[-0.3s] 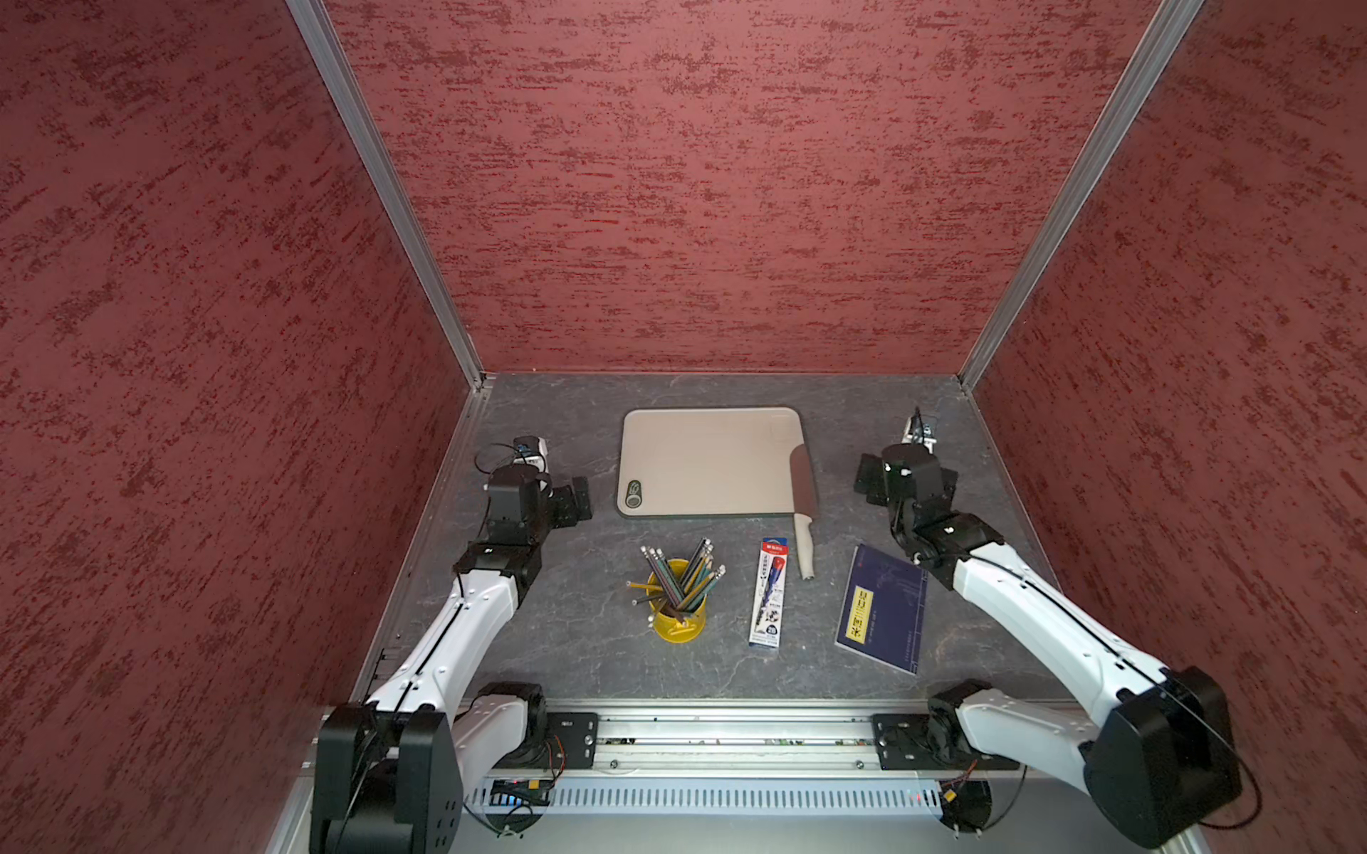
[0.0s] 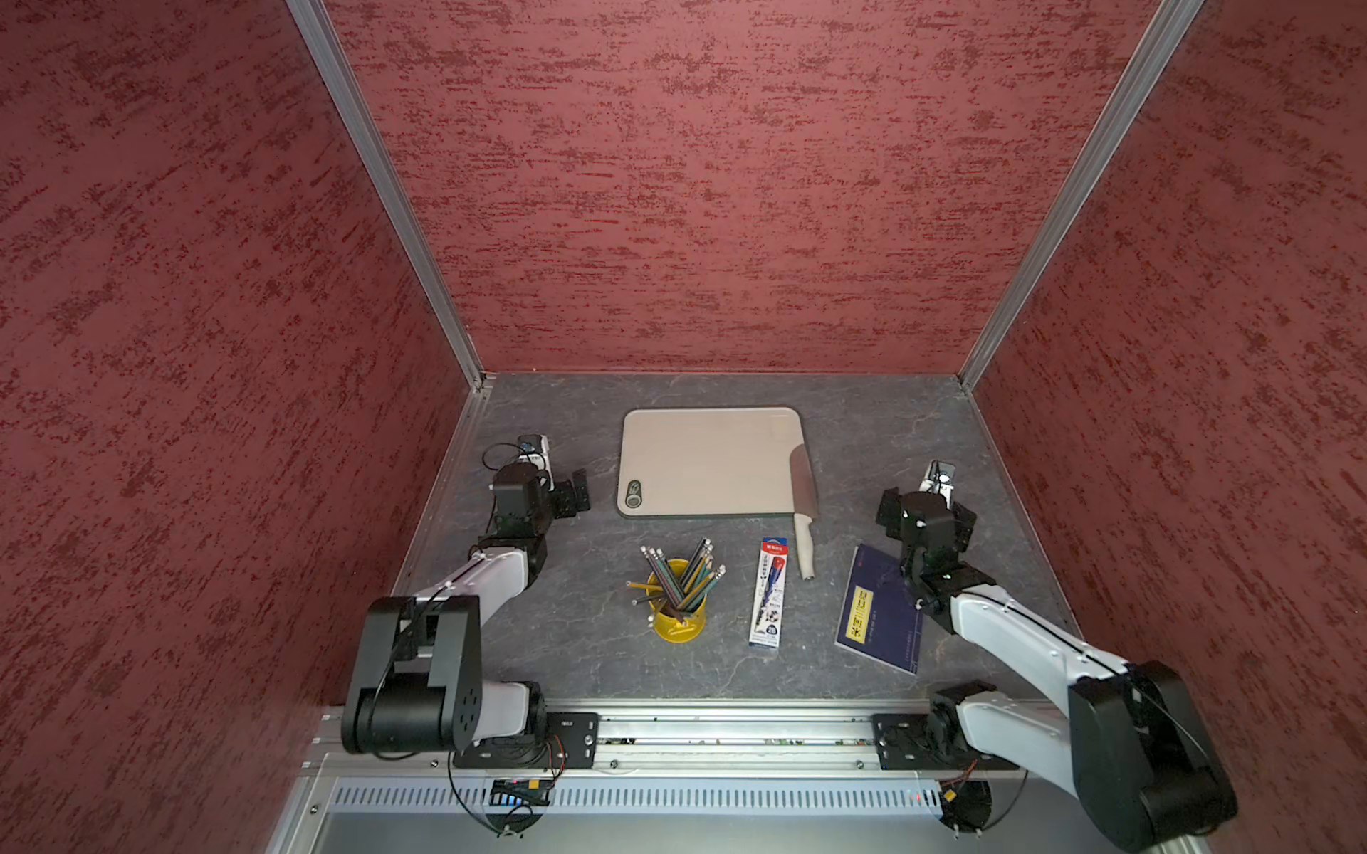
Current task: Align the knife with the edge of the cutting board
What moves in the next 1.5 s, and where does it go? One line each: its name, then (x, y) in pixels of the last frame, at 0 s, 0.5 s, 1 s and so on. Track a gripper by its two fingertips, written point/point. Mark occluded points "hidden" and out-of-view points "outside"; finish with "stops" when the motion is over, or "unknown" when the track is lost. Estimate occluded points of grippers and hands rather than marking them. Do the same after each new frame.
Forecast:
robot's right gripper: (897, 491)/(953, 506) (878, 481)/(930, 488) stops

